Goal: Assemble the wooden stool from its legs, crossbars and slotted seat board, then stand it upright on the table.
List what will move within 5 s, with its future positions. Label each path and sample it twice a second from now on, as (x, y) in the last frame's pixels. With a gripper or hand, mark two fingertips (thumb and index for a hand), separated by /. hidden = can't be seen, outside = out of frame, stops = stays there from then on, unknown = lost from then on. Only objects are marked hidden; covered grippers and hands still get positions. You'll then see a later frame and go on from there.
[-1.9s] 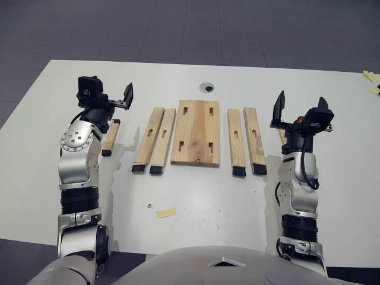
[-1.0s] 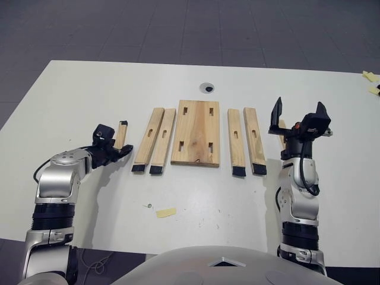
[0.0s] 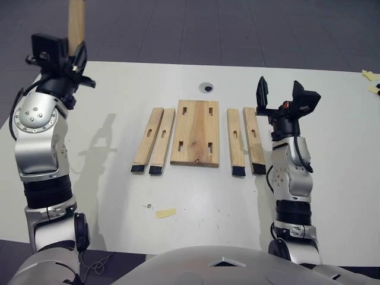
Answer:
short wooden crossbar: (77, 25) (205, 57) (215, 67) (224, 72) (233, 75) (250, 82) (278, 94) (282, 94) (256, 112) (256, 122) (261, 124)
slotted wooden leg: (236, 142) (236, 142) (236, 142) (236, 142) (236, 142) (236, 142) (236, 142) (236, 142) (236, 142) (241, 141) (248, 144)
left gripper: (65, 40)/(84, 42) (189, 62)/(200, 74) (201, 70)/(210, 83) (208, 72)/(217, 86) (205, 65)/(218, 84) (168, 53)/(191, 69) (77, 33)/(122, 33) (85, 43)/(130, 40) (95, 68)/(135, 65) (102, 70)/(142, 69) (102, 71)/(142, 72)
right gripper: (262, 76)/(296, 81) (213, 79)/(229, 83) (221, 40)/(234, 44) (234, 35)/(248, 42) (250, 42)/(263, 48) (268, 53)/(281, 58) (290, 71)/(305, 73) (289, 71)/(304, 71) (261, 92)/(275, 91) (261, 103)/(274, 102) (265, 105)/(277, 104)
person's hand: outside outside outside outside outside outside (292, 40)/(296, 49) (248, 36)/(252, 45) (164, 33)/(170, 41) (37, 16)/(33, 23) outside

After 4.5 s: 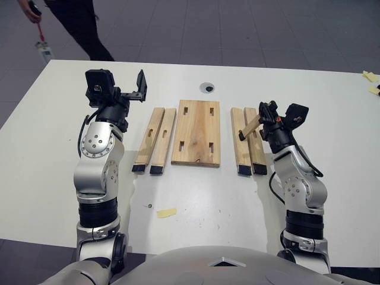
short wooden crossbar: (256, 122) (261, 124) (266, 126) (271, 128) (270, 123) (268, 121) (268, 121) (268, 121) (268, 122) (267, 122) (265, 122)
slotted wooden leg: (241, 141) (248, 144) (255, 146) (262, 148) (261, 145) stops
slotted wooden leg: (255, 141) (260, 141) (266, 142) (271, 142) stops
left gripper: (102, 70)/(142, 69) (102, 71)/(142, 72) (103, 72)/(143, 74) (103, 73)/(144, 77) (102, 71)/(143, 75) (101, 58)/(145, 64) (102, 63)/(145, 68) (103, 68)/(145, 72) (104, 72)/(145, 75) (103, 80)/(144, 82) (102, 88)/(142, 88)
right gripper: (261, 103)/(274, 102) (265, 105)/(277, 104) (269, 107)/(281, 107) (273, 110)/(285, 109) (273, 89)/(287, 88) (274, 25)/(306, 21) (268, 40)/(300, 38) (263, 55)/(293, 54) (264, 61)/(293, 63) (272, 83)/(296, 86) (281, 106)/(299, 108)

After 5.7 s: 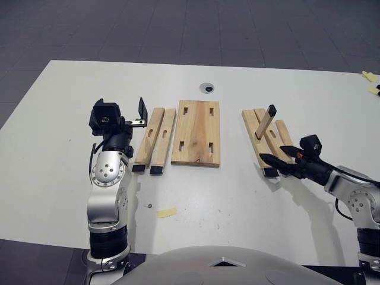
short wooden crossbar: (265, 122) (265, 122) (265, 122) (268, 117) (270, 112) (242, 93) (207, 72) (193, 63) (212, 66) (202, 56) (166, 55)
slotted wooden leg: (259, 143) (260, 143) (261, 143) (264, 140) (268, 136) (243, 120) (212, 102) (195, 89) (197, 84) (174, 70) (137, 65)
slotted wooden leg: (272, 141) (284, 137) stops
short wooden crossbar: (286, 138) (292, 136) stops
left gripper: (102, 99)/(141, 97) (103, 99)/(142, 98) (104, 99)/(144, 99) (102, 87)/(142, 84) (99, 75)/(139, 69) (122, 63)/(152, 57) (151, 52)/(169, 46) (172, 44)/(183, 38) (180, 39)/(190, 34) (153, 26)/(163, 19) (111, 26)/(120, 17)
right gripper: (259, 155)/(280, 147) (265, 155)/(288, 145) (252, 164)/(274, 151) (259, 157)/(280, 149) (266, 150)/(286, 146) (247, 139)/(265, 132) (221, 126)/(237, 115) (206, 120)/(223, 107) (209, 123)/(227, 109) (220, 136)/(242, 121) (232, 153)/(258, 135)

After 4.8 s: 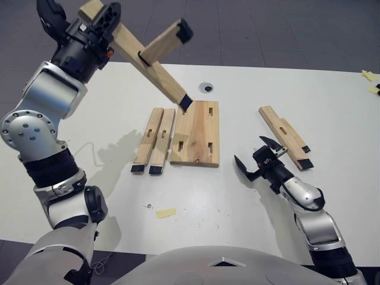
short wooden crossbar: (165, 43) (166, 73) (167, 104) (170, 107) (182, 124) (180, 135) (180, 131) (186, 131) stops
slotted wooden leg: (148, 140) (148, 140) (147, 141) (147, 141) (145, 140) (145, 140) (142, 138) stops
slotted wooden leg: (163, 141) (161, 141) (160, 141) (160, 141) (157, 141) (156, 141) stops
slotted wooden seat board: (197, 134) (195, 133) (194, 133) (194, 133) (191, 135) (189, 137) (190, 136) (194, 136) stops
slotted wooden leg: (137, 55) (138, 81) (139, 108) (140, 112) (148, 114) (147, 122) (149, 117) (154, 117) stops
left gripper: (110, 13)/(119, 3) (112, 47)/(122, 38) (115, 80)/(126, 73) (118, 85)/(128, 79) (136, 84)/(149, 83) (139, 95)/(150, 97) (141, 74)/(157, 74) (114, 92)/(142, 98) (111, 123)/(139, 134) (113, 136)/(139, 148) (115, 136)/(139, 150)
right gripper: (235, 155)/(259, 137) (229, 151)/(255, 134) (224, 147)/(250, 131) (219, 148)/(245, 132) (223, 141)/(251, 124) (230, 130)/(261, 112) (233, 127)/(264, 110) (269, 125)/(304, 116) (283, 124)/(319, 117) (278, 125)/(313, 118) (274, 127)/(310, 119)

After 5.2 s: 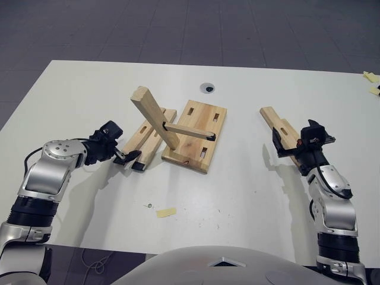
slotted wooden leg: (140, 136) (140, 136) (140, 111) (140, 47) (174, 27) (204, 24) (230, 27) (238, 27) (248, 34) (258, 41) (253, 35)
slotted wooden leg: (154, 140) (152, 138) (160, 147) stops
slotted wooden seat board: (195, 136) (195, 136) (201, 140) stops
left gripper: (117, 138)/(141, 152) (121, 141)/(134, 153) (123, 107)/(136, 118) (131, 25)/(149, 36) (163, 4)/(183, 18) (192, 0)/(214, 13) (219, 0)/(239, 20) (223, 8)/(239, 29) (228, 26)/(241, 37) (233, 44)/(243, 46) (236, 64)/(247, 70)
right gripper: (274, 127)/(309, 120) (270, 129)/(305, 122) (270, 117)/(306, 111) (270, 67)/(299, 67) (233, 45)/(254, 42) (198, 59)/(232, 44) (206, 50)/(238, 38) (217, 45)/(237, 42) (229, 33)/(237, 37) (240, 20)/(236, 31) (236, 5)/(230, 14)

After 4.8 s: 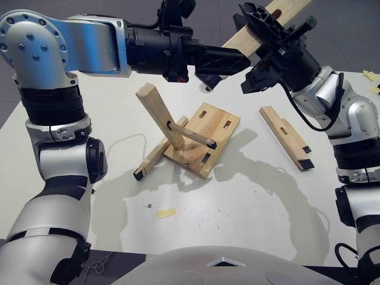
short wooden crossbar: (192, 135) (192, 135) (192, 135) (192, 135) (192, 135) (192, 135) (192, 135) (192, 135) (192, 135) (192, 135) (202, 131)
slotted wooden leg: (256, 34) (248, 37) (249, 39) (225, 14) (221, 8) (231, 10) (242, 11) (253, 14) (259, 16) (261, 18) (242, 62)
slotted wooden leg: (160, 116) (160, 116) (160, 116) (160, 116) (160, 116) (160, 116) (160, 116) (160, 116) (160, 116) (160, 116) (170, 116)
left gripper: (239, 58)/(251, 62) (232, 74)/(242, 81) (229, 72)/(238, 80) (218, 43)/(228, 46) (217, 36)/(228, 37) (218, 40)/(230, 47) (218, 46)/(232, 58) (220, 54)/(235, 70) (220, 40)/(233, 55) (214, 7)/(227, 17) (172, 37)/(194, 48)
right gripper: (240, 4)/(234, 14) (229, 6)/(223, 15) (233, 15)/(224, 29) (259, 16)/(301, 6) (278, 3)/(328, 0) (291, 0)/(331, 0) (302, 0)/(332, 0) (309, 0)/(332, 0) (309, 0)/(331, 0) (309, 0)/(331, 0) (258, 45)/(278, 40)

